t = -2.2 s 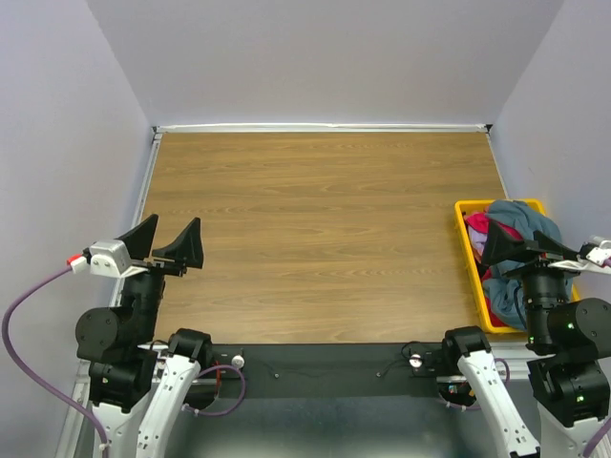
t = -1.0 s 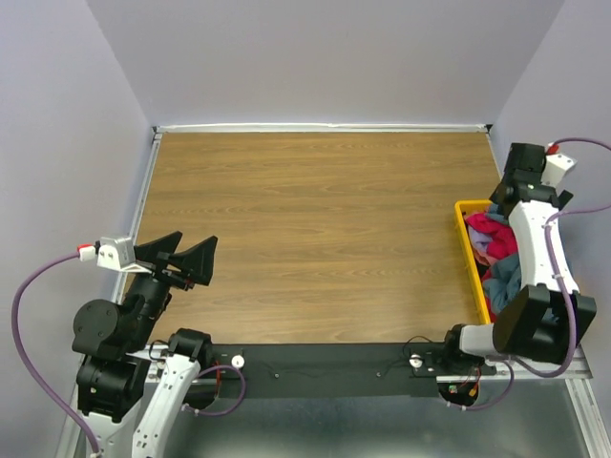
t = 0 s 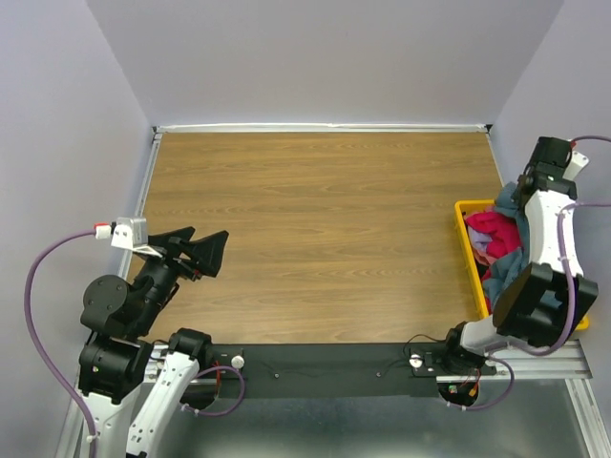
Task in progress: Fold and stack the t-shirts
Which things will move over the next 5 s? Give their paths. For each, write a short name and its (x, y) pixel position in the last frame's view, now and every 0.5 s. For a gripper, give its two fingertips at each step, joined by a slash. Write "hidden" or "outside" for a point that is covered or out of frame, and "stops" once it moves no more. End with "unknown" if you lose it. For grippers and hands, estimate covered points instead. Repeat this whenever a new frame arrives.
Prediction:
blue-grey t-shirt: (524, 255) (487, 200) (320, 219) (301, 224) (301, 224) (294, 230) (284, 239) (284, 239) (284, 237) (290, 232) (318, 218)
robot's left gripper: (195, 226)/(226, 230) (199, 221)/(230, 224) (203, 219)/(233, 222) (231, 215)/(258, 208) (231, 182)/(251, 177) (231, 215)/(243, 211) (209, 242)/(225, 233) (209, 219)/(231, 211) (214, 229)/(230, 224) (215, 231)/(227, 227) (209, 225)/(230, 216)
robot's right gripper: (529, 208)/(529, 208) (467, 118)/(467, 118) (268, 232)/(281, 226) (357, 212)/(373, 211) (368, 233)/(383, 233) (371, 240)/(386, 240) (372, 246)/(386, 245) (383, 255)/(397, 254) (390, 259)/(390, 259) (408, 164)/(408, 164) (397, 151)/(414, 152)

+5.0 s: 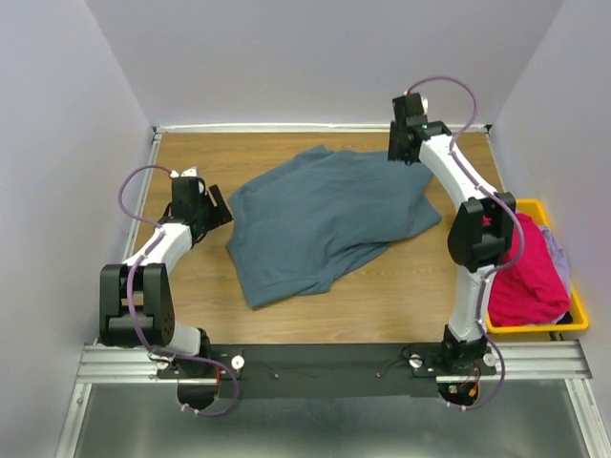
blue-grey t-shirt: (320, 218) (320, 218) (320, 218) (319, 230) (318, 244) (318, 244) (318, 247) (317, 259) stops
robot's left gripper: (209, 222)/(230, 214) (234, 199)/(255, 195) (235, 215)/(253, 211) (232, 241)/(246, 237) (228, 212)/(251, 205) (242, 194)/(262, 193) (253, 205)/(253, 205) (237, 218)/(254, 217) (225, 201)/(241, 194) (233, 199)/(243, 195) (248, 195)/(248, 195)
robot's right gripper: (397, 158)/(413, 159) (381, 215)/(397, 217) (379, 228)/(394, 230) (381, 251)/(395, 255) (383, 241)/(400, 245) (378, 235)/(394, 238) (378, 241)/(394, 244) (377, 243)/(392, 246) (374, 233)/(389, 236) stops

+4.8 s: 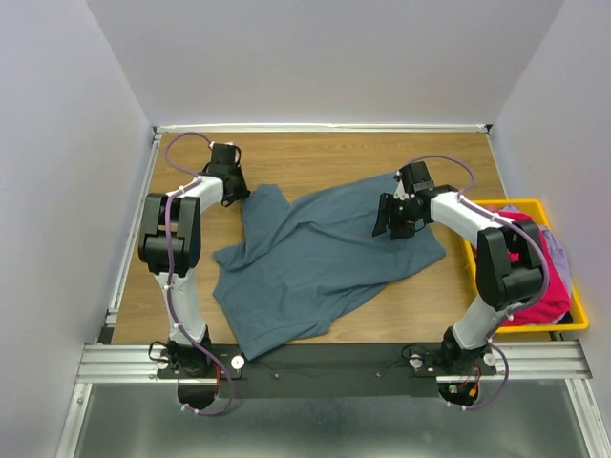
robot's left gripper: (242, 196)/(247, 195) (225, 183)/(225, 183) (215, 178)/(239, 175) (250, 191)/(267, 188) (256, 189)/(266, 187) (253, 193)/(261, 191) (263, 195)/(263, 195) (322, 198)/(322, 198) (329, 217)/(350, 225) (292, 181)/(313, 186) (309, 187)/(319, 191)

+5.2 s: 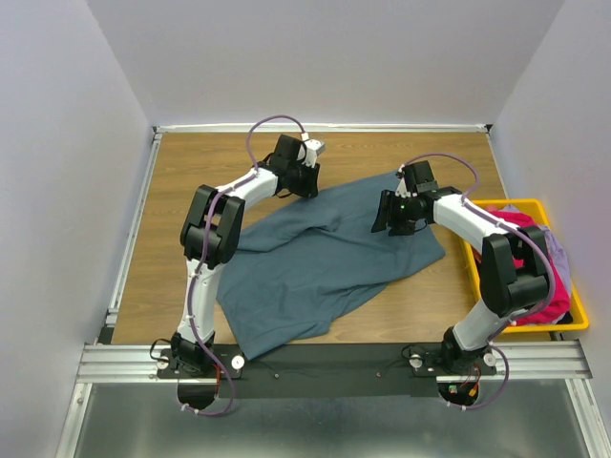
blue-grey t-shirt: (319, 260) (316, 257) (310, 250) (307, 248) (307, 248) (307, 249) (304, 238) (289, 164) (267, 93) (266, 148) (294, 210)
robot's left gripper: (312, 192)/(316, 194) (302, 182)/(302, 182) (234, 135)/(234, 135) (219, 139)/(219, 139) (217, 138)/(217, 138) (217, 144)/(217, 144) (218, 148)/(218, 148) (164, 58)/(164, 58) outside (15, 25)/(15, 25) (182, 69)/(182, 69)
robot's right gripper: (373, 230)/(388, 233) (373, 230)/(388, 233) (377, 184)/(393, 188) (395, 175)/(408, 177) (382, 166)/(395, 167) (381, 170)/(393, 171) (390, 170)/(390, 170) (404, 89)/(404, 89) (460, 39)/(460, 39) (484, 69)/(484, 69) (426, 116)/(426, 116)

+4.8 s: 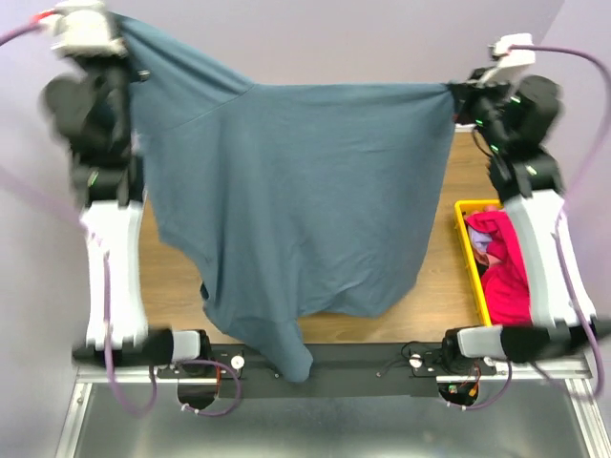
blue-grey t-shirt: (284, 191) (309, 239) (312, 229) (313, 228) (313, 233) (313, 238) (313, 248) stops
robot's left gripper: (116, 19)/(116, 19) (221, 122)/(221, 122) (225, 119)/(225, 119) (219, 123)/(219, 123) (216, 138)/(216, 138) (213, 158)/(213, 158) (210, 185)/(210, 185) (217, 229)/(230, 221) (210, 200)/(234, 188) (223, 192)/(239, 186) (229, 191)/(229, 191)
robot's right gripper: (454, 86)/(454, 86) (406, 159)/(406, 159) (409, 150)/(409, 150) (412, 149)/(412, 149) (416, 158)/(416, 158) (420, 166)/(420, 166) (422, 177)/(422, 177) (413, 194)/(425, 195) (407, 173)/(424, 177) (392, 174)/(408, 178) (393, 175)/(408, 179)

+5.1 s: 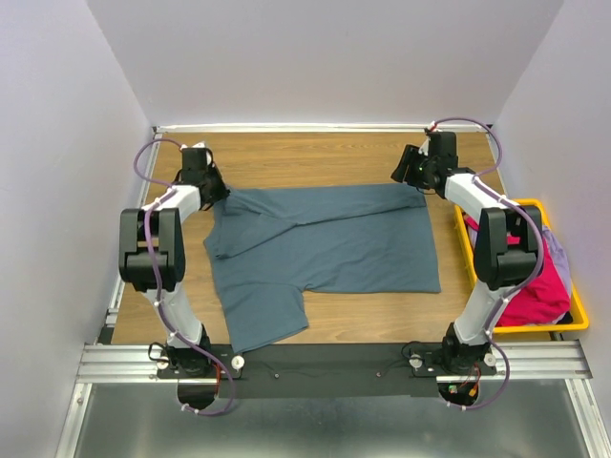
blue-grey t-shirt: (313, 252) (308, 251) (308, 251) (308, 251) (308, 249) (308, 243) (309, 238) (311, 231) (312, 226) stops
robot's left gripper: (226, 193)/(226, 193) (217, 200)/(217, 200) (218, 206)/(218, 206) (219, 199)/(219, 199) (220, 198)/(220, 198) (216, 184)/(216, 184) (213, 182)/(213, 182) (216, 177)/(216, 177) (219, 172)/(219, 172) stops
robot's right gripper: (393, 176)/(408, 180) (393, 181)/(408, 185) (400, 180)/(414, 185) (408, 180)/(419, 184) (406, 183)/(410, 185) (411, 176)/(411, 176) (413, 169)/(413, 169) (414, 163)/(414, 163) (411, 155)/(421, 160) (411, 178)/(417, 181) (411, 179)/(418, 183)

